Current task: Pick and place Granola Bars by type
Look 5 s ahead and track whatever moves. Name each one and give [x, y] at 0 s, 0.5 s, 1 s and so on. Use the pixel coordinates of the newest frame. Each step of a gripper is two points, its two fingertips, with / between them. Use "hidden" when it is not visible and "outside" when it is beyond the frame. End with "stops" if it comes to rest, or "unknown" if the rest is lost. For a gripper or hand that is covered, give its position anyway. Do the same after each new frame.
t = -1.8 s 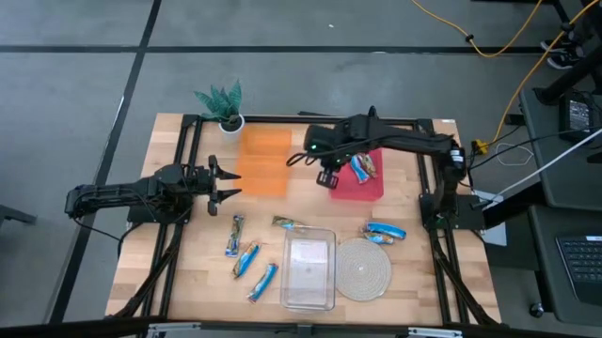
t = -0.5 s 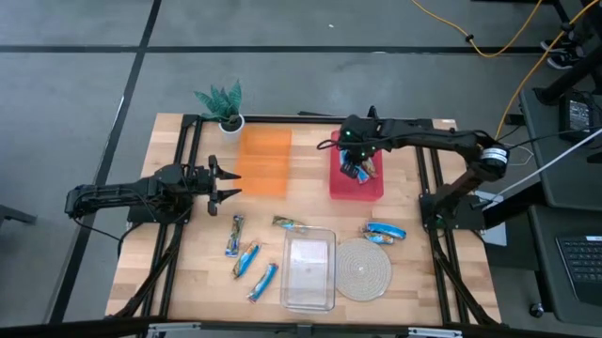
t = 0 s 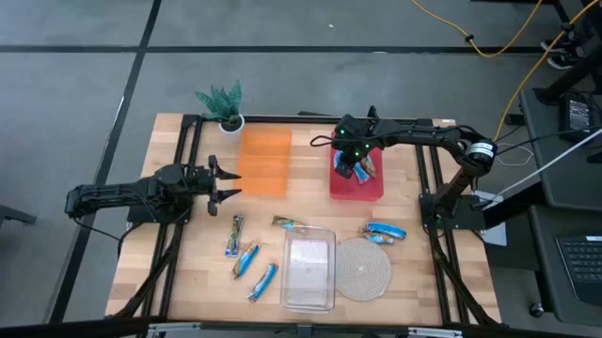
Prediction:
robot's right gripper: [341, 164]/[341, 164] [342, 166]/[342, 165] [346, 174]/[348, 171] [350, 182]/[352, 178] [360, 185]/[362, 181] [378, 207]/[381, 203] [375, 226]/[383, 215] [376, 229]/[384, 218] [381, 231]/[388, 222] [379, 229]/[382, 226] [374, 229]/[377, 225]

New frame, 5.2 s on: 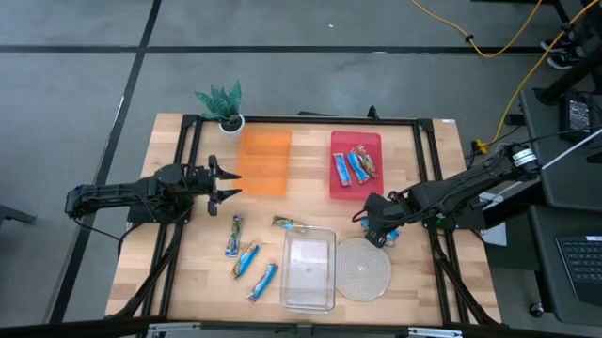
bright blue granola bar: [379, 228] [347, 226] [335, 224] [335, 224] [336, 224] [340, 224] [344, 221] [348, 218] [337, 220] [309, 242] [305, 253]
robot's right gripper: [371, 227]/[374, 223] [363, 225]/[365, 221] [349, 234]/[351, 227] [343, 235]/[346, 220] [343, 232]/[345, 223] [344, 228]/[345, 226] [352, 229]/[353, 227] [359, 223]/[360, 221] [348, 225]/[349, 223] [322, 246]/[322, 244] [316, 254]/[316, 252]

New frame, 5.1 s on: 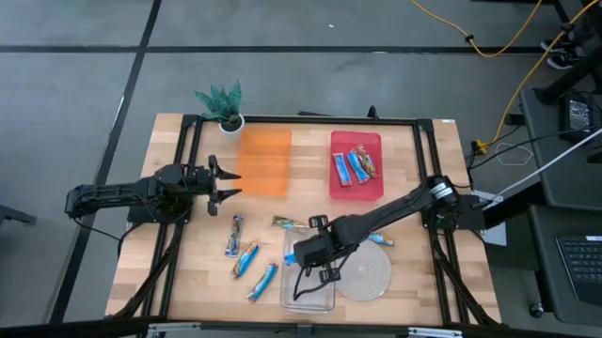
bright blue granola bar: [304, 255] [307, 262] [304, 266] [302, 267] [304, 268] stops
robot's right gripper: [317, 254]/[317, 252] [321, 259]/[321, 257] [318, 263]/[317, 261] [316, 264]/[315, 262] [317, 267]/[314, 258] [317, 268]/[314, 256] [328, 258]/[326, 246] [327, 248]/[326, 235] [354, 219]/[356, 205] [371, 217]/[376, 205] [371, 226]/[376, 216]

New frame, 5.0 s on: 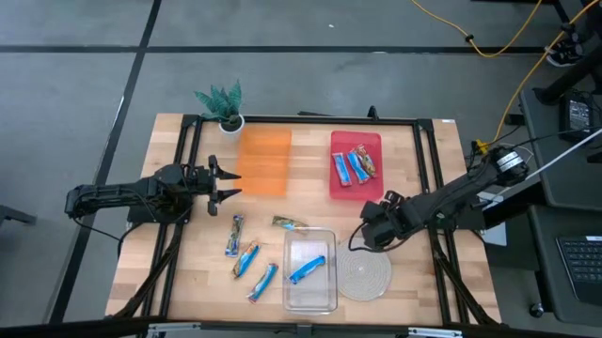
blue and brown granola bar: hidden hidden hidden [377, 238] [378, 237] hidden hidden hidden [332, 184] [305, 167] [281, 157]
robot's right gripper: [371, 226]/[376, 216] [368, 229]/[373, 219] [363, 236]/[370, 223] [362, 232]/[369, 221] [364, 226]/[365, 225] [361, 227]/[361, 227] [353, 225]/[353, 224] [338, 209]/[339, 209] [315, 179]/[315, 179] [291, 164]/[291, 164] [263, 155]/[263, 155]

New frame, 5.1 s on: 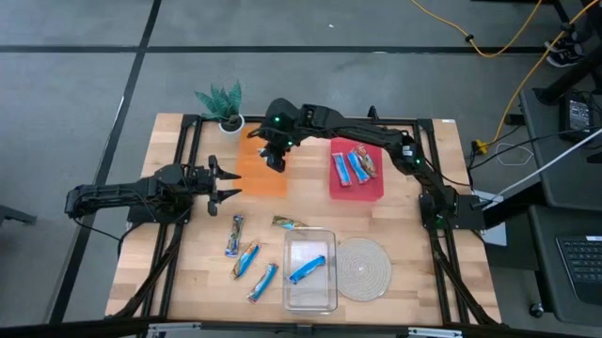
blue and brown granola bar: [275, 155] [272, 157] [273, 161] [275, 165] [269, 170] [259, 177] stops
robot's right gripper: [263, 155]/[263, 155] [262, 157]/[262, 157] [264, 162]/[264, 162] [268, 168]/[269, 165] [271, 166]/[274, 156] [298, 155]/[301, 143] [351, 142]/[355, 127] [368, 164]/[369, 149] [368, 185]/[367, 172] [382, 197]/[379, 183] [382, 194]/[381, 182]

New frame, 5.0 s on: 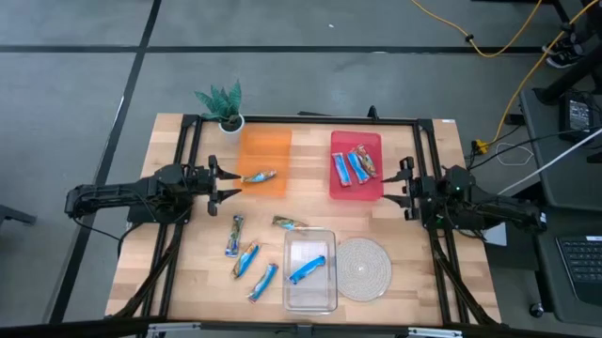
robot's left gripper: [242, 178]/[242, 189] [242, 178]/[242, 189] [242, 178]/[242, 189] [242, 178]/[242, 189] [242, 178]/[242, 189] [242, 177]/[242, 189] [241, 176]/[241, 187] [239, 174]/[239, 185] [248, 177]/[246, 189] [279, 203]/[276, 215] [275, 214]/[273, 225]

